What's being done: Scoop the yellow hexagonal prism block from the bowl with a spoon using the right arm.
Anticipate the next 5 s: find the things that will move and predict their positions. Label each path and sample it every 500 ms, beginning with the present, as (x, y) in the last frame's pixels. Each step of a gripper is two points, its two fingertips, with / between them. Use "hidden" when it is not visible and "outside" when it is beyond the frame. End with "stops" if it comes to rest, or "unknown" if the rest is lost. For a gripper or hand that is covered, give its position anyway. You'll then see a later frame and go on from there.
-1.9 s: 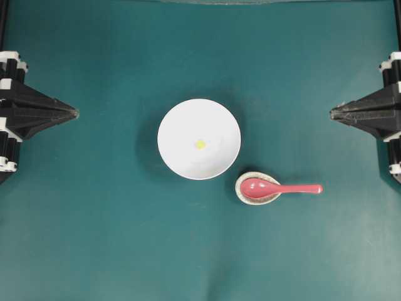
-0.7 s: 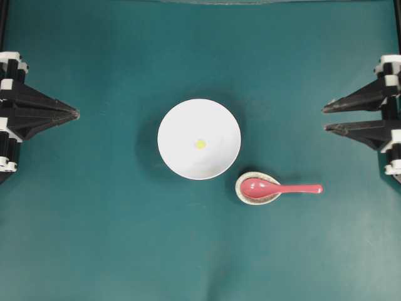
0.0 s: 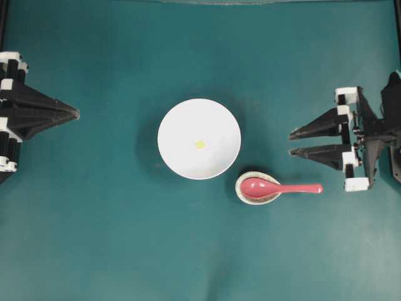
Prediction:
red spoon: (279, 188) (279, 188) (279, 188) (279, 188) (279, 188) (279, 188) (279, 188) (275, 182) (270, 173) (264, 163) (247, 143)
robot's right gripper: (297, 161)/(294, 127) (298, 188)/(293, 156) (293, 199)/(290, 168) (291, 200)/(289, 170) (292, 201)/(290, 172) (292, 201)/(290, 173) (291, 201)/(290, 174) (289, 199)/(288, 178) (293, 201)/(291, 179) (285, 179)/(284, 155) (263, 147)/(266, 125)

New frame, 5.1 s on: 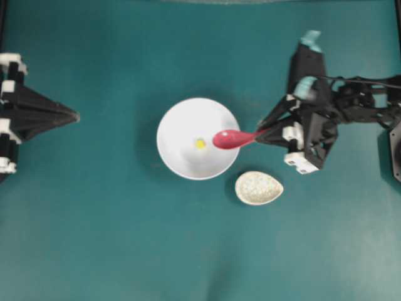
red spoon: (242, 137) (222, 140) (220, 142) (223, 143) (218, 143) (209, 141) (198, 136) (194, 133) (199, 133) (208, 131) (211, 120)
yellow hexagonal block: (200, 144) (200, 144) hidden (199, 144) (195, 143) (186, 140) (174, 133) (174, 132) (180, 132) (186, 130) (187, 120)
robot's right gripper: (257, 144)/(260, 123) (234, 148)/(237, 127) (230, 149)/(235, 129) (235, 151)/(240, 132) (228, 151)/(234, 132) (216, 147)/(222, 127) (207, 142)/(213, 123) (202, 138)/(207, 119) (209, 142)/(214, 122) (219, 140)/(223, 119) (227, 131)/(230, 107)

